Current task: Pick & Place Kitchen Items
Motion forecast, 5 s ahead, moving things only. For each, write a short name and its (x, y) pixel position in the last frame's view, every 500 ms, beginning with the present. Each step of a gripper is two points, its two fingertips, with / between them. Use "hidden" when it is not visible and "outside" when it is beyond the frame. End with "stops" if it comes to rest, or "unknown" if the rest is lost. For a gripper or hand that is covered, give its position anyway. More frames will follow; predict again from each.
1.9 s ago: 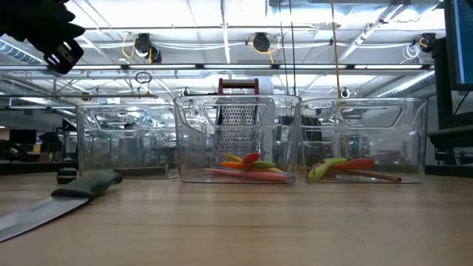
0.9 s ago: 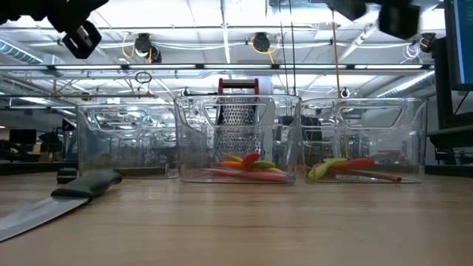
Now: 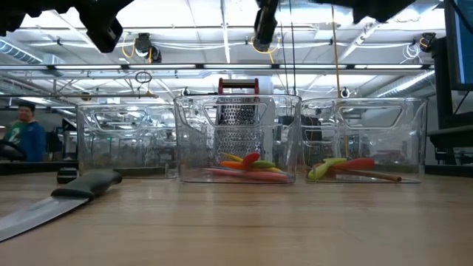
small black-handled knife: hidden hidden hidden (195, 2) (198, 5) (192, 25) (161, 49) (150, 74) (145, 90) (136, 105) (140, 112)
robot's left gripper: outside (172, 9)/outside (203, 12)/outside (207, 20)/outside (205, 14)/(204, 7) (193, 48)/(193, 42) (154, 71)/(155, 68) (141, 97)/(143, 95) (128, 107)/(130, 105) (111, 118)/(114, 117) (117, 121)/(119, 120)
robot's right gripper: outside outside outside outside outside outside/(200, 17) outside/(200, 6) outside outside/(259, 1) outside/(296, 2) outside/(331, 7)

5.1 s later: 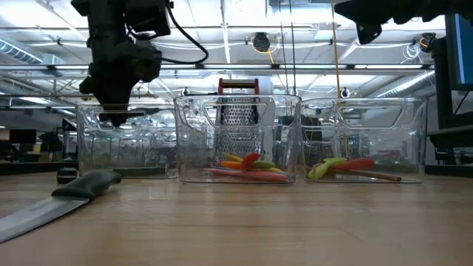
small black-handled knife: (142, 113) (139, 133) (136, 152) (133, 171) stops
robot's left gripper: (117, 124)/(119, 123) (112, 151)/(114, 151) (116, 159)/(120, 159) (113, 135)/(121, 131) (105, 66)/(117, 50) (58, 59)/(75, 42) outside/(26, 101) (21, 134)/(53, 129) (39, 150)/(70, 147) (42, 155)/(73, 153) (44, 158)/(74, 155)

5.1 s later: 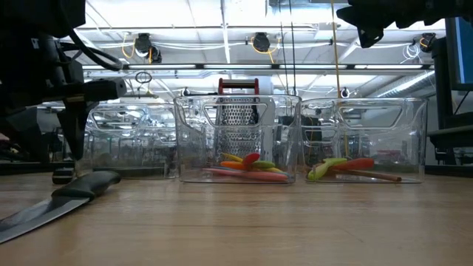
knife with steel-striped black handle: (64, 176) (61, 176) (52, 176) (47, 176) (46, 175) (46, 157) (46, 132) (50, 108) (81, 86) (129, 47) (142, 83)
robot's left gripper: (44, 158)/(74, 155) (37, 179)/(68, 178) (12, 177)/(46, 178) (0, 172)/(33, 176) (16, 168)/(42, 174) (20, 184)/(32, 187) outside (10, 107)/(20, 109) (59, 87)/(66, 87) (104, 41)/(109, 37) (117, 73)/(122, 70)

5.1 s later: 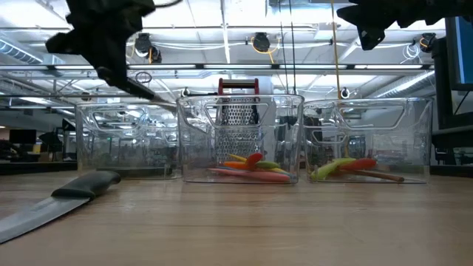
knife with steel-striped black handle: (145, 92) (147, 119) (145, 139) (141, 155) (137, 171) stops
robot's left gripper: (118, 83)/(123, 80) (121, 110)/(126, 109) (120, 130)/(125, 130) (125, 132)/(133, 132) (125, 120)/(134, 119) (145, 37)/(151, 21) outside (77, 57)/(31, 65) (97, 124)/(59, 133) (97, 161)/(60, 169) (108, 160)/(75, 168)

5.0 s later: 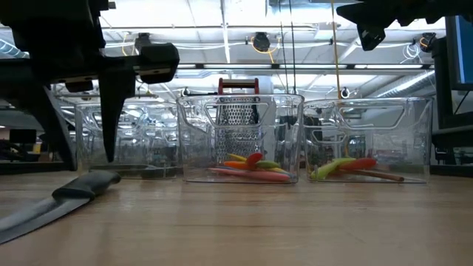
wide-bladed knife with black handle: (58, 202) (72, 205) (86, 208) (103, 206) (121, 202) (137, 199) (143, 196) (154, 195) (187, 194) (189, 197) (189, 197)
robot's left gripper: (108, 160)/(75, 168) (106, 201)/(72, 210) (110, 205)/(75, 214) (106, 207)/(71, 215) (112, 206)/(78, 214) (110, 208)/(75, 214) (97, 209)/(72, 214) (130, 170)/(116, 175) (165, 60)/(165, 60) (160, 114)/(147, 113) (167, 157)/(129, 168)
robot's right gripper: outside/(337, 11) outside/(337, 12) (347, 8)/(339, 23) (346, 3)/(338, 18) stops

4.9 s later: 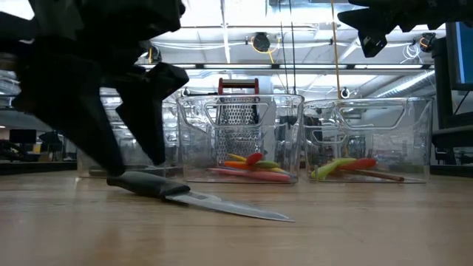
wide-bladed knife with black handle: (189, 197) (189, 197) (198, 198) (185, 205) (159, 137) hidden (167, 25) (162, 67) (157, 108) (157, 133) (157, 146)
robot's left gripper: (159, 159)/(121, 169) (169, 183)/(133, 197) (143, 226)/(130, 230) (126, 208)/(111, 210) (161, 83)/(152, 76) outside (170, 37)/(173, 32) (157, 75)/(161, 72) (153, 111)/(158, 110) (153, 133)/(157, 133) (149, 146)/(155, 147)

